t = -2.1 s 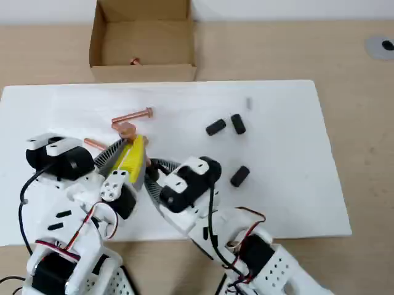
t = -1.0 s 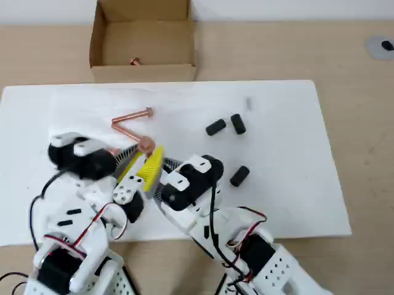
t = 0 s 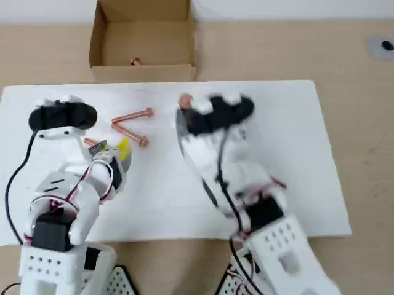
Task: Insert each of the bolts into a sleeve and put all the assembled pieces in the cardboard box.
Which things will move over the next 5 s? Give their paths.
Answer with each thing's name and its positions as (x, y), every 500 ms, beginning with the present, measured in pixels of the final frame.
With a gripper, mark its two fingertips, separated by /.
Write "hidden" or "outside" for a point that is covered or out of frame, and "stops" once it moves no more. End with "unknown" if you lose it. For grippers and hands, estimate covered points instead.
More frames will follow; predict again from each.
copper bolt: (187, 112) hidden hidden hidden hidden (177, 56) stops
black sleeve: (188, 117) hidden hidden hidden hidden hidden (177, 62) (177, 62) hidden hidden hidden
left gripper: (106, 142)/(127, 138) (102, 142)/(107, 142) (103, 151)/(110, 151) (102, 153)/(109, 153) (93, 157)/(107, 155) (85, 160)/(105, 157) (80, 143)/(102, 140) (91, 119)/(111, 117) (111, 105)/(125, 113) (125, 97)/(136, 111) (131, 101)/(140, 116)
right gripper: (179, 111)/(193, 106) (158, 45)/(170, 40) (165, 31)/(177, 27) (171, 52)/(183, 49) (172, 56)/(188, 51) (173, 60)/(193, 53) (185, 60)/(207, 53) (220, 75)/(242, 68) (247, 120)/(270, 112) (281, 153)/(303, 149) (301, 159)/(323, 161)

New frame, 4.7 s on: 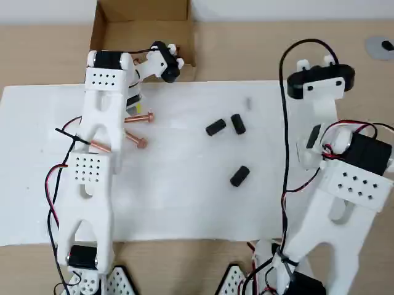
copper bolt: (134, 119) (134, 120) (134, 120) (134, 121) (133, 118) (130, 108) hidden (113, 94) (106, 123) (106, 120) (106, 120)
left gripper: (128, 98)/(139, 112) (133, 104)/(142, 119) (136, 109)/(143, 127) (140, 114)/(146, 128) (144, 112)/(147, 120) (143, 100)/(147, 107) (138, 76)/(144, 82) (124, 68)/(133, 69) (113, 102)/(122, 104) (112, 112)/(122, 115) (112, 113)/(122, 115)
right gripper: (300, 159)/(323, 161) (301, 159)/(324, 161) (300, 159)/(323, 161) (300, 159)/(323, 161) (300, 159)/(323, 161) (300, 159)/(323, 161) (300, 159)/(323, 161) (263, 161)/(287, 160) (235, 155)/(262, 159) (215, 167)/(245, 169) (214, 167)/(243, 171)

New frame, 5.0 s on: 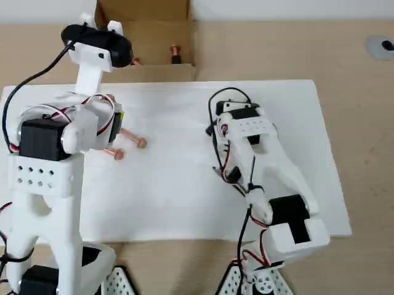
copper bolt: (106, 119) (103, 124) (99, 129) (96, 134) (84, 144) (90, 144) (108, 138) (123, 137) (131, 141) (138, 146) (143, 161)
black sleeve: (235, 174) (240, 154) (246, 134) (251, 114) hidden hidden hidden (158, 173) (156, 174) stops
left gripper: (112, 112)/(122, 115) (106, 116)/(117, 117) (100, 120)/(112, 120) (94, 124)/(106, 122) (77, 131)/(91, 129) (81, 131)/(96, 128) (98, 124)/(114, 121) (111, 123)/(127, 120) (117, 129)/(134, 126) (123, 135)/(141, 133) (129, 149)/(145, 147)
right gripper: (214, 168)/(243, 172) (224, 150)/(248, 153) (234, 131)/(253, 134) (244, 113)/(258, 114) (237, 124)/(250, 119) (211, 142)/(224, 132) (173, 163)/(185, 152) (149, 177)/(161, 164) (147, 178)/(159, 164) stops

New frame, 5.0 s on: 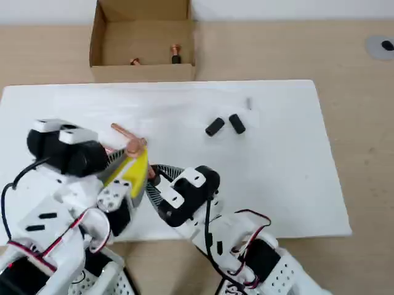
copper bolt: (143, 161) (145, 164) (144, 158) (148, 160) (151, 168) (160, 171) (178, 155) (192, 105) hidden hidden hidden
black sleeve: (155, 176) (156, 176) (155, 176) (156, 178) (157, 176) (161, 175) (179, 158) (193, 109) hidden hidden hidden
left gripper: (129, 149)/(145, 147) (131, 152)/(148, 152) (129, 144)/(146, 144) (135, 147)/(151, 147) (139, 157)/(152, 158) (132, 169)/(158, 176) (117, 169)/(148, 175) (90, 140)/(116, 138) (52, 129)/(78, 121) (54, 133)/(80, 126) (57, 137)/(82, 131)
right gripper: (147, 181)/(156, 165) (147, 181)/(157, 165) (147, 181)/(157, 165) (148, 183)/(158, 166) (150, 181)/(159, 164) (153, 176)/(165, 159) (169, 157)/(184, 144) (181, 104)/(201, 96) (158, 41)/(172, 33) (162, 43)/(176, 37) (167, 45)/(180, 42)

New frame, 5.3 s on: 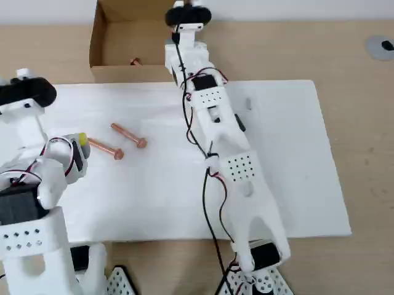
copper bolt: (176, 44) (177, 48) (169, 55) (165, 59) (169, 59) (172, 59) stops
black sleeve: (177, 49) (177, 52) (171, 59) (168, 63) (172, 64) (175, 64) stops
copper bolt: (104, 148) (104, 148) (104, 148) (104, 148) (104, 148) (104, 148) (105, 147) (106, 149) (100, 134) (103, 135) (109, 151)
copper bolt: (129, 136) (129, 136) (129, 136) (129, 136) (129, 136) (129, 136) (129, 136) (127, 141) (126, 145) stops
left gripper: (58, 139)/(83, 133) (60, 139)/(85, 134) (64, 144)/(89, 139) (72, 147)/(96, 141) (84, 147)/(107, 139) (97, 148)/(118, 136) (102, 152)/(119, 138) (102, 156)/(114, 147) (96, 138)/(105, 135) (97, 135)/(102, 141) (101, 148)/(103, 159)
right gripper: (169, 47)/(183, 44) (170, 53)/(184, 50) (167, 59)/(187, 53) (174, 61)/(199, 53) (196, 58)/(223, 52) (218, 55)/(247, 50) (227, 54)/(256, 49) stops

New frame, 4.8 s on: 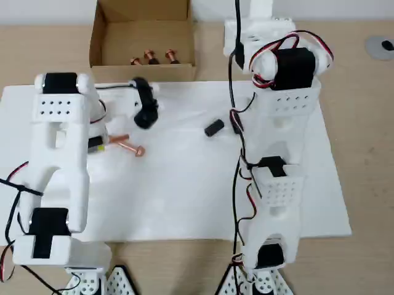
copper bolt: (108, 140) (111, 168) (116, 176) (116, 176) (116, 176) (117, 178) (115, 182) (108, 158) (92, 132) (79, 121) (79, 123)
left gripper: (99, 138)/(102, 149) (103, 165)/(106, 174) (109, 170)/(113, 187) (103, 164)/(125, 169) (96, 176)/(124, 162) (95, 196)/(113, 175) (98, 187)/(108, 174) (92, 157)/(100, 148) (83, 119)/(92, 115) (80, 99)/(91, 99) (85, 100)/(96, 101)
right gripper: (227, 54)/(256, 49) (227, 54)/(256, 49) (227, 54)/(256, 49) (224, 54)/(254, 50) (222, 55)/(252, 50) (222, 55)/(251, 50) (222, 55)/(251, 50) (222, 55)/(251, 50) (217, 72)/(246, 71) (208, 94)/(236, 96) (194, 105)/(222, 106)

